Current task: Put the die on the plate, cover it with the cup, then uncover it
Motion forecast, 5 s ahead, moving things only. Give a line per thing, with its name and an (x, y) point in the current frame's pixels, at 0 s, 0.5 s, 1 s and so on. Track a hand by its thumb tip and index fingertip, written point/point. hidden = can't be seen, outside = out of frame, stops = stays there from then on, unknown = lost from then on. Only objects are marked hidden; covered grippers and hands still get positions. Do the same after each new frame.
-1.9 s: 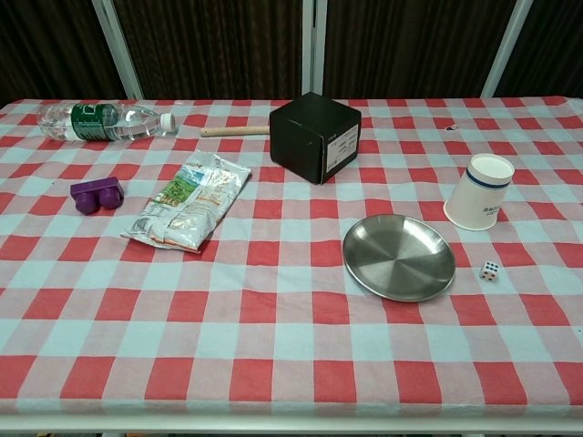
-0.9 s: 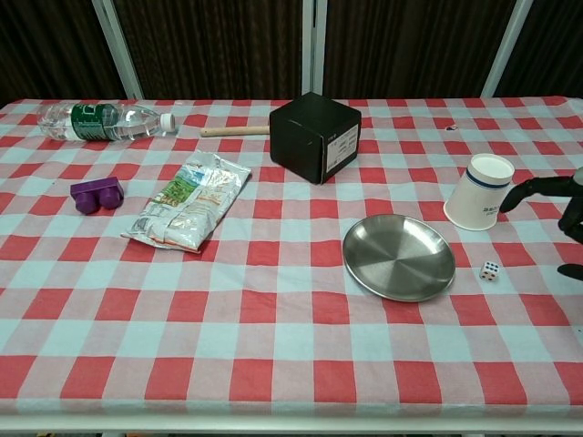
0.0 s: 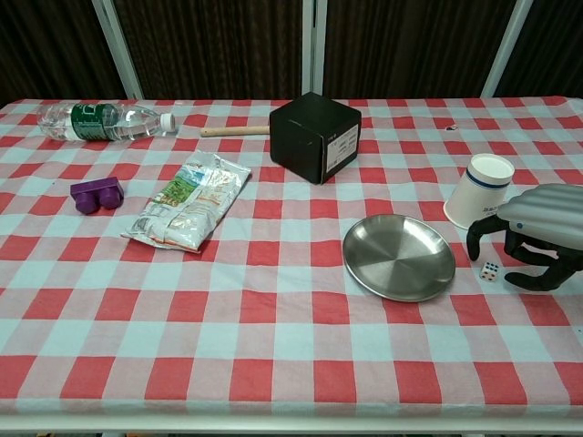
white die: (489, 271) (489, 269) (449, 259) (409, 256) (393, 262) (393, 262) (393, 262) (393, 262) (393, 262) hidden hidden
white paper cup: (479, 193) (479, 193) (479, 193) (479, 193) (479, 193) (479, 193) (479, 193) (464, 192) (433, 200) (395, 236) (401, 231)
five-fingered robot hand: (506, 277)/(474, 259) (498, 274)/(476, 264) (458, 264)/(440, 255) (433, 256)/(396, 225) (475, 218)/(418, 145) (530, 178)/(483, 101) (512, 194)/(474, 141) (487, 192)/(453, 152) (459, 198)/(422, 161) (419, 235)/(380, 200) (424, 231)/(386, 197)

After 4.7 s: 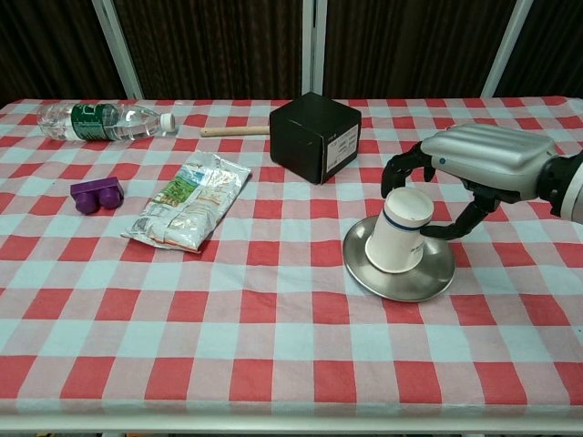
white paper cup: (399, 231) (402, 231) (404, 231) (402, 232) (397, 245) (394, 250) (394, 255) (393, 256) (397, 258) (398, 258) (402, 245)
five-fingered robot hand: (422, 230)/(384, 197) (425, 231)/(387, 197) (426, 231)/(389, 197) (424, 232)/(387, 198) (423, 244)/(381, 211) (420, 248)/(378, 216) (421, 252)/(376, 220) (419, 253)/(374, 221) (423, 257)/(378, 225) (424, 257)/(379, 225) (429, 244)/(385, 211)

